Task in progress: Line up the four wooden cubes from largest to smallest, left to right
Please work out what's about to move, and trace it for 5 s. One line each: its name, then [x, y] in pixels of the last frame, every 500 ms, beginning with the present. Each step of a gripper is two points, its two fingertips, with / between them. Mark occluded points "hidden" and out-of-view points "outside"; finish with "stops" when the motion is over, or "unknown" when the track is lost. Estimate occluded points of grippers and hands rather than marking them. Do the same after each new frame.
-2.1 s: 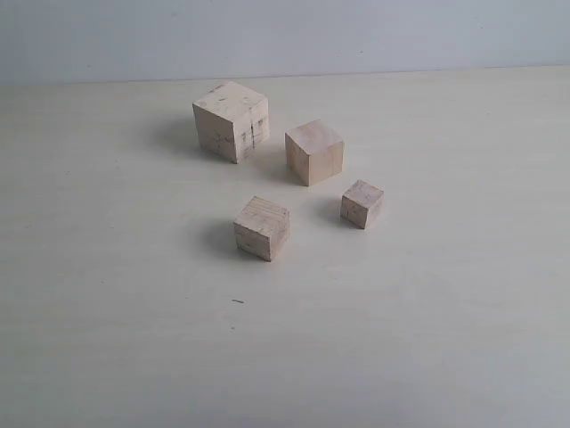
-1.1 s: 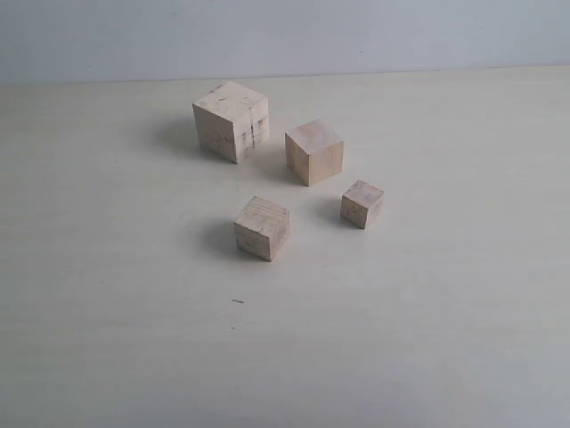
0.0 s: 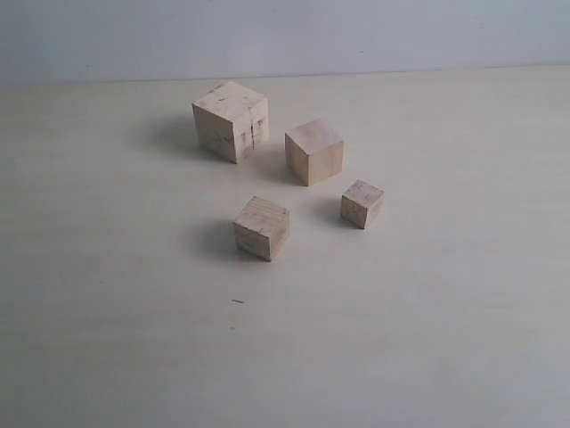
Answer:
largest wooden cube: [232, 121] [232, 121] [232, 121] [235, 119] [237, 119] [237, 119] [234, 122] [162, 193] [146, 226] [144, 231] [144, 231]
robot's right gripper: outside [275, 108]/[308, 98] [207, 110]/[262, 79] [216, 113]/[255, 86] [221, 109]/[271, 77] [227, 130]/[272, 97] [231, 136]/[263, 103] [158, 223]/[174, 178] [156, 246]/[176, 201] [160, 258]/[178, 208] [161, 257]/[182, 193]

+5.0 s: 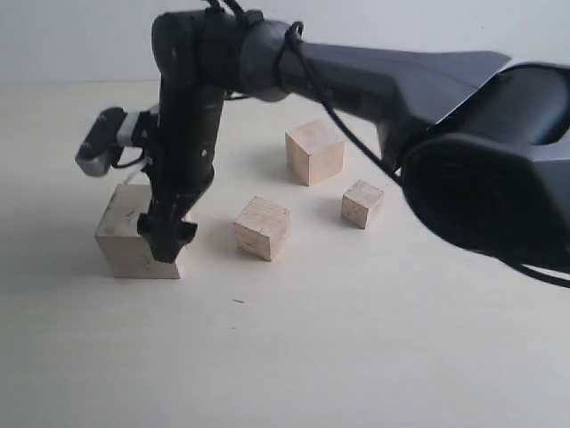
largest wooden cube: [144, 231] [144, 231] [144, 231] [144, 231] [144, 231] [144, 231] [131, 231] [117, 231] [115, 231] [111, 230] [110, 230]
second-largest wooden cube: [314, 152] [314, 152] [314, 152] [314, 152] [244, 83] [213, 193] [194, 224] [184, 230] [181, 232] stops
robot's right gripper: [161, 257]/[182, 193] [195, 60]/[257, 7] [289, 144]/[346, 105] [286, 166]/[339, 135] [232, 106]/[260, 68] [205, 222]/[217, 177] [185, 250]/[193, 204] [178, 262]/[186, 215] [172, 264]/[182, 218] [169, 259]/[178, 213] [171, 264]/[178, 214]

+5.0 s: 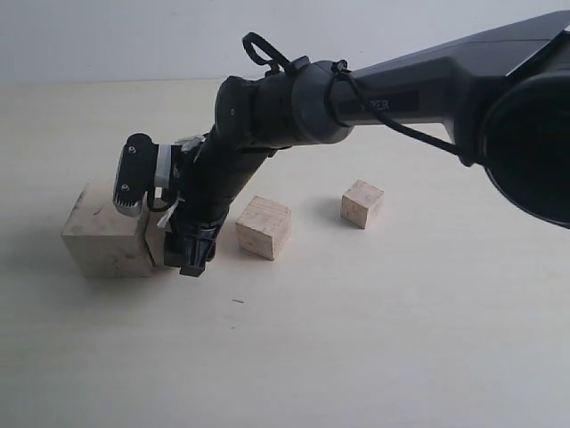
second-largest wooden cube: [176, 230] [176, 230] [176, 230] [176, 230] [176, 230] [176, 230] [168, 232] stops
second-smallest striped wooden cube: [264, 227] [264, 227] [264, 227] [258, 222] [213, 179] [234, 229] [217, 233] stops
smallest wooden cube: [362, 204] [362, 204] [362, 204] [362, 204] [362, 204] [362, 204] [362, 204] [362, 204] [362, 204] [352, 201] [329, 193]
robot's right gripper: [171, 264]/[178, 214] [150, 232]/[168, 168] [227, 124]/[277, 65] [258, 237]/[296, 186] [218, 204]/[230, 163] [239, 254]/[247, 214] [222, 258]/[229, 219] [217, 261]/[226, 211] [296, 75]/[351, 10] [357, 194]/[416, 159] [359, 212]/[387, 193]

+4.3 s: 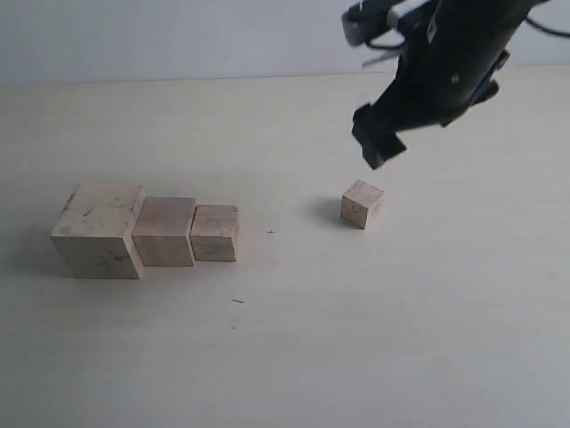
smallest wooden cube: [362, 204] [339, 196] [316, 188] [293, 192] [270, 213] [247, 234] stops
robot's right gripper: [369, 162]/[434, 124] [350, 217]/[395, 188] [349, 152]/[377, 128] [283, 235]/[296, 203] [266, 256]/[277, 222] [255, 254]/[265, 221] [254, 254]/[265, 219] [274, 165]/[304, 95] [561, 153]/[566, 151] outside [561, 272]/[564, 268]

